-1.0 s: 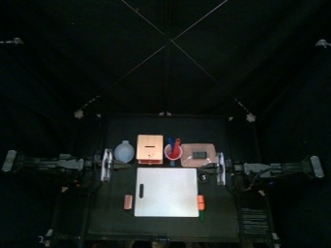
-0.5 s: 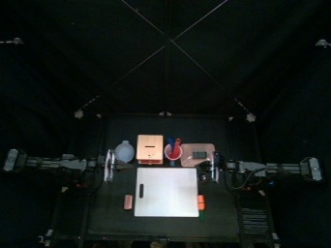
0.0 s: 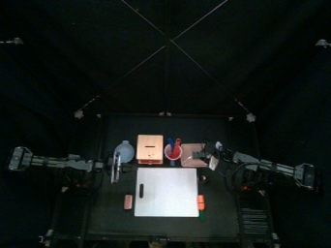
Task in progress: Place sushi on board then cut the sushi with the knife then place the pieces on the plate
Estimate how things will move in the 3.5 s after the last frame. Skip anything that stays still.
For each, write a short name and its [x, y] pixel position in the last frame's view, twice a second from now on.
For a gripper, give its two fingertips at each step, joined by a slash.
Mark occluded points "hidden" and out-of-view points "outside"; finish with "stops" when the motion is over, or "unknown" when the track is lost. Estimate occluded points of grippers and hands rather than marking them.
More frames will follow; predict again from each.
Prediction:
dark green sushi roll: [200, 155] [200, 155] [200, 155] [200, 155] [200, 155] [198, 155] [193, 167] [187, 176]
right gripper: [195, 157]/[199, 164] [197, 154]/[197, 163] [198, 152]/[198, 162] [199, 152]/[199, 161] [200, 152]/[200, 159] [200, 152]/[198, 158] [193, 164]/[195, 169] [186, 173]/[190, 179]

